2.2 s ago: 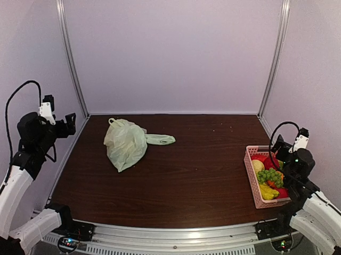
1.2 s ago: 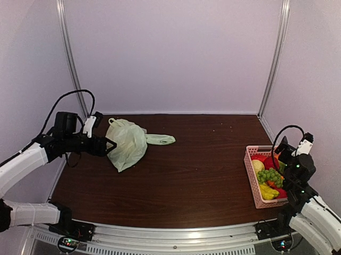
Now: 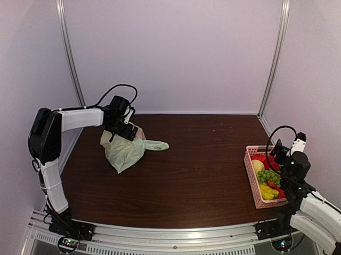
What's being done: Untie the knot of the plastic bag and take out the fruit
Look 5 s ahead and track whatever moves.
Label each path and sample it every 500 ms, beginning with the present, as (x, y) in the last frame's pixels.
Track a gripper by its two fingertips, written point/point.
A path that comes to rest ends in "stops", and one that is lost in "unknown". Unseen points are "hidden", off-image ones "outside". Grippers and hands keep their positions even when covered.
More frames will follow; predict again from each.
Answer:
light green plastic bag: (127, 146) (124, 146) (131, 144) (150, 156) (161, 176) (163, 183) (163, 189) (165, 191) (165, 191) (164, 190) (162, 189)
robot's left gripper: (118, 129)/(135, 136) (123, 133)/(128, 135) (129, 127)/(129, 127) (157, 131)/(157, 131) (169, 152)/(169, 152) (172, 160)/(172, 162) (168, 145)/(173, 161) (167, 161)/(176, 178) (166, 172)/(172, 181) (168, 179)/(168, 180) (163, 172)/(163, 172)
robot's right gripper: (278, 140)/(297, 149) (278, 140)/(296, 149) (278, 140)/(296, 149) (278, 140)/(296, 148) (277, 140)/(295, 148) (277, 139)/(295, 147) (276, 139)/(295, 147) (276, 139)/(294, 147) (276, 139)/(294, 147) (266, 126)/(282, 129) (208, 151)/(222, 144)

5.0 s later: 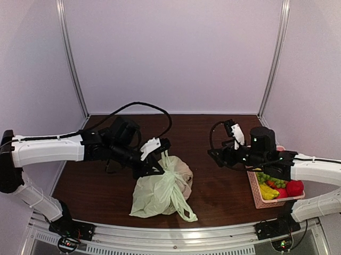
light green plastic bag: (162, 189) (162, 189) (162, 189) (161, 189) (161, 189) (161, 189) (162, 187) (163, 185) (164, 183) (167, 181) (169, 183)
robot's left gripper: (163, 172)/(163, 172) (162, 171)/(163, 171) (163, 171)/(163, 171) (161, 169)/(161, 169) (162, 169)/(162, 170) (162, 169)/(162, 169) (161, 166)/(161, 166) (160, 166)/(160, 166) (160, 166)/(160, 166) (159, 165)/(159, 165) (163, 148)/(169, 166)
robot's right gripper: (208, 151)/(222, 144) (183, 178)/(194, 171) (175, 173)/(184, 167) (178, 177)/(185, 170) (178, 177)/(182, 175) (180, 170)/(180, 170) (186, 164)/(186, 164) (190, 164)/(190, 164) (196, 161)/(196, 161) (200, 160)/(200, 160) (197, 154)/(209, 151)

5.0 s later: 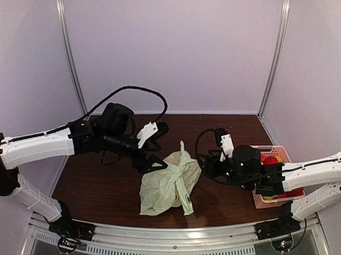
robot's left gripper: (161, 150)/(167, 167) (179, 159)/(185, 177) (178, 167)/(179, 171) (176, 170)/(176, 170) (177, 171)/(177, 171) (176, 171)/(176, 171) (175, 166)/(175, 166) (171, 160)/(171, 160) stops
robot's right gripper: (196, 155)/(209, 152) (200, 156)/(215, 152) (194, 160)/(211, 155) (191, 154)/(205, 150) (178, 159)/(188, 155) (181, 160)/(181, 160) (191, 153)/(191, 153) (201, 154)/(201, 154) (197, 148)/(209, 146) (184, 152)/(195, 147) (184, 153)/(195, 148)

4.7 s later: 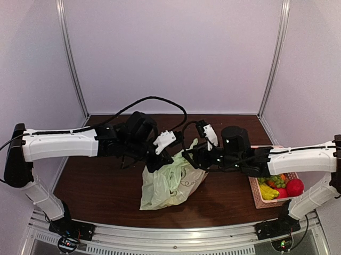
light green plastic bag: (172, 178) (171, 179) (171, 178) (174, 175) (176, 173) (176, 174) (176, 174) (176, 174) (177, 173) (178, 169) (178, 170)
robot's left gripper: (172, 161)/(172, 161) (172, 162)/(172, 162) (172, 161)/(172, 161) (168, 152)/(168, 152) (167, 151)/(167, 151) (167, 153)/(167, 153) (168, 154)/(168, 154) (168, 154)/(168, 154) (168, 154)/(168, 154) (163, 147)/(163, 147) (164, 146)/(165, 146)
robot's right gripper: (183, 153)/(194, 148) (184, 155)/(194, 150) (191, 155)/(191, 155) (205, 147)/(205, 147) (208, 152)/(208, 152) (203, 139)/(216, 138) (188, 142)/(202, 138) (187, 146)/(196, 143) (194, 144)/(194, 144) (207, 138)/(207, 138) (212, 142)/(212, 142)

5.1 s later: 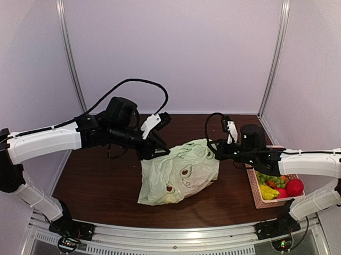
light green plastic bag: (177, 172) (176, 173) (176, 173) (175, 173) (179, 168) (183, 162) (186, 157) (186, 157) (186, 157) (186, 153) (178, 128)
robot's left gripper: (166, 146)/(169, 152) (176, 138)/(182, 153) (180, 145)/(184, 154) (177, 150)/(178, 152) (160, 130)/(160, 130) (150, 124)/(150, 124) (149, 123)/(149, 123) (150, 124)/(150, 124) (151, 124)/(151, 124) (149, 123)/(149, 123) (134, 105)/(135, 105)
robot's right gripper: (208, 144)/(208, 144) (202, 144)/(202, 144) (202, 145)/(202, 145) (203, 145)/(203, 145) (221, 136)/(221, 136) (238, 142)/(239, 142) (247, 140)/(251, 141) (232, 123)/(245, 124) (223, 121)/(239, 120) (227, 110)/(233, 110) (241, 90)/(242, 90)

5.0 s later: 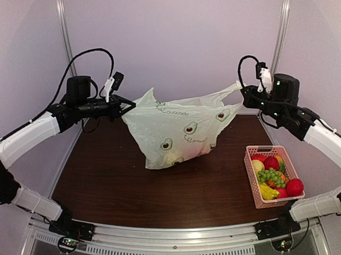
light green plastic bag: (178, 127) (178, 137) (175, 141) (173, 145) (173, 146) (171, 145) (169, 141) (172, 147) (174, 151) stops
robot's left gripper: (134, 105)/(135, 105) (129, 102)/(137, 108) (159, 118)/(170, 126) (165, 102)/(177, 110) (171, 97)/(188, 109) (163, 99)/(167, 101) (128, 105)/(129, 105) (128, 114)/(129, 114) (128, 133)/(129, 134) (113, 128)/(122, 132) (120, 111)/(129, 120)
robot's right gripper: (242, 89)/(243, 89) (214, 136)/(215, 136) (195, 147)/(195, 147) (176, 161)/(176, 161) (175, 161)/(175, 161) (178, 155)/(178, 155) (200, 143)/(200, 143) (215, 139)/(215, 139) (217, 137)/(217, 137) (208, 144)/(208, 144) (205, 147)/(205, 147)

